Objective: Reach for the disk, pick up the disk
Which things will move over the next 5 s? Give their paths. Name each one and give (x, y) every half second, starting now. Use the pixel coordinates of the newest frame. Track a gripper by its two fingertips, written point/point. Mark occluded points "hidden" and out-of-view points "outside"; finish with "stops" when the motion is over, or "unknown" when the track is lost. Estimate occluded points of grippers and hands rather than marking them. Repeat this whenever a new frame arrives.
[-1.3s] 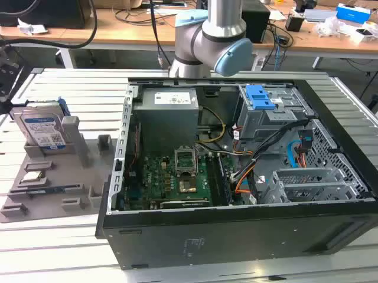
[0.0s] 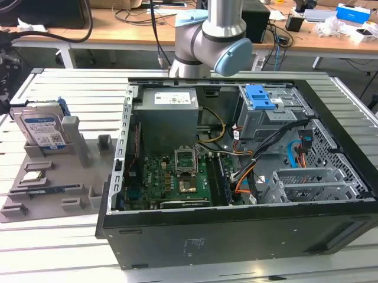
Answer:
black robot gripper: (3, 112)/(19, 106) (3, 112)/(18, 106) (3, 112)/(17, 106) (2, 112)/(15, 106) (2, 112)/(14, 106) (2, 112)/(13, 106) (2, 112)/(12, 106) stops

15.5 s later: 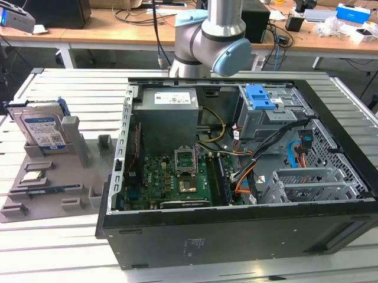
black robot gripper: (2, 114)/(5, 101) (5, 109)/(11, 96) (8, 105)/(15, 92) (11, 100)/(18, 87) (12, 101)/(19, 88) (13, 102)/(20, 88) (14, 102)/(22, 89) (15, 103)/(23, 89) (17, 107)/(25, 93) (21, 112)/(31, 102) (26, 118)/(37, 104)

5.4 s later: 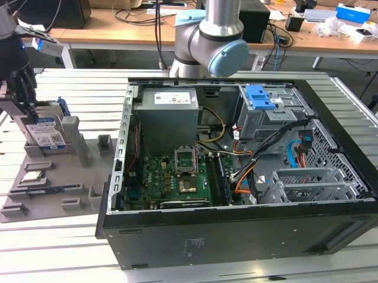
black robot gripper: (31, 123)/(41, 104) (30, 125)/(41, 105) (28, 127)/(40, 105) (28, 127)/(39, 105) (27, 128)/(38, 105) (28, 127)/(37, 105) (28, 127)/(37, 104) (28, 127)/(37, 104) (27, 126)/(37, 104) (27, 125)/(36, 103) (25, 123)/(34, 100)

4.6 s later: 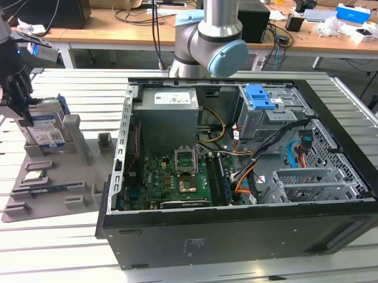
hard disk drive in blue caddy: (43, 124) (42, 121) (40, 118) (39, 115) (39, 114) (38, 111) (37, 108) (36, 105) (35, 102) (33, 98) (32, 94)
black robot gripper: (27, 125)/(36, 103) (25, 122)/(34, 100) (23, 118)/(32, 96) (21, 115)/(30, 92) (20, 113)/(29, 90) (19, 110)/(27, 86) (17, 107)/(26, 83) (15, 104)/(24, 79) (13, 100)/(22, 75) (11, 96)/(20, 70) (8, 92)/(18, 65)

